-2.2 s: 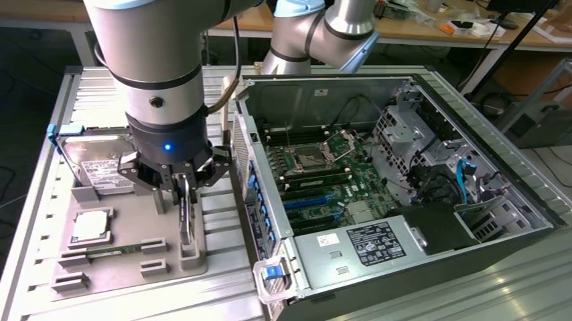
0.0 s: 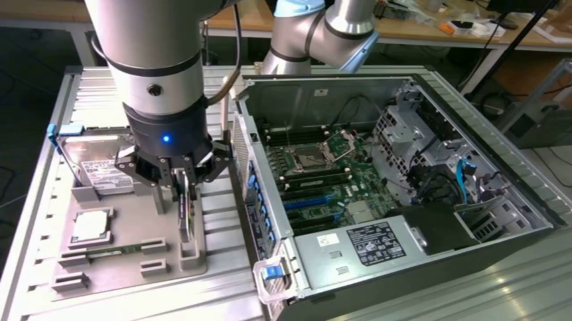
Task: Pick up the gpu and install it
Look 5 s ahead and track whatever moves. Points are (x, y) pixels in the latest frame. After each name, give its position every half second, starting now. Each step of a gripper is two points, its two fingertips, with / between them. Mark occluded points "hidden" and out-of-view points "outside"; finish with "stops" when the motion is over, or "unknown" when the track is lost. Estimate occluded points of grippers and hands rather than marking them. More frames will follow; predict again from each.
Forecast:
graphics card: (184, 203) (184, 202) (184, 200) (184, 199) (183, 198) (183, 197) (183, 195) (183, 193) (183, 190) (182, 187) (182, 184)
gripper: (191, 195)/(179, 197) (191, 194)/(178, 196) (191, 193)/(178, 195) (191, 191)/(178, 193) (191, 191)/(178, 192) (191, 190)/(178, 191) (190, 189)/(177, 191) (190, 188)/(177, 189) (190, 185)/(177, 186) (190, 181)/(176, 183) (189, 178)/(175, 179)

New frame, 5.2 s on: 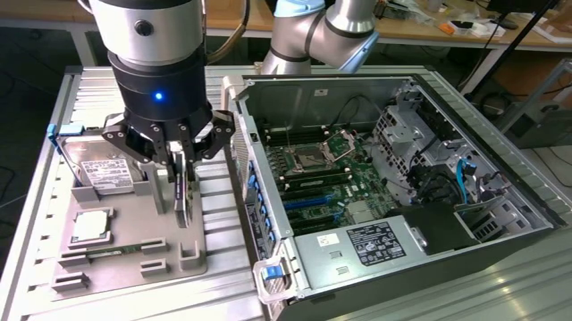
graphics card: (181, 183) (180, 177) (179, 171) (178, 165) (177, 162) (177, 158) (176, 154) (175, 152) (175, 148) stops
gripper: (189, 176)/(175, 177) (188, 171)/(174, 172) (187, 165)/(173, 166) (186, 158)/(171, 159) (185, 153)/(170, 154) (185, 149)/(169, 150) (184, 146)/(168, 147) (183, 143)/(168, 144) (183, 140)/(167, 141) stops

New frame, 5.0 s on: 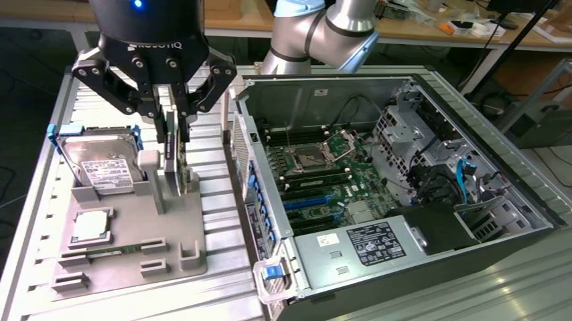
graphics card: (173, 144) (173, 144) (176, 144) (182, 144) (190, 144) (196, 144) (200, 143) (204, 142) (208, 142) (212, 142) (216, 141)
gripper: (182, 137)/(166, 137) (182, 137)/(166, 137) (184, 136)/(168, 137) (189, 136)/(173, 137) (195, 135)/(179, 136) (202, 135)/(187, 136) (206, 134)/(191, 135) (210, 134)/(194, 135) (213, 134)/(198, 135) (217, 133)/(202, 134) (221, 133)/(206, 134)

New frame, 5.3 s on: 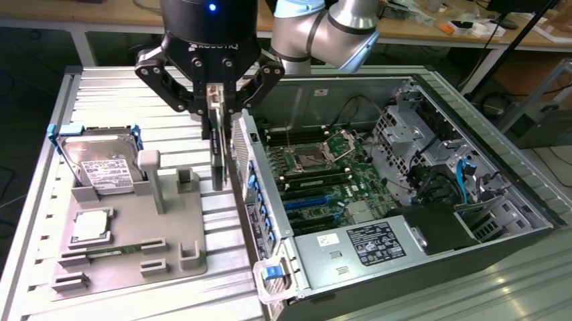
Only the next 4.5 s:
graphics card: (219, 141) (222, 141) (226, 141) (231, 140) (234, 140) (237, 139) (240, 139) (244, 139) (247, 138) (250, 138)
gripper: (223, 133)/(208, 134) (227, 133)/(212, 133) (231, 132)/(216, 133) (234, 132)/(219, 133) (237, 132)/(222, 132) (240, 131)/(225, 132) (243, 131)/(229, 132) (247, 131)/(232, 132) (250, 131)/(235, 131) (253, 130)/(238, 131)

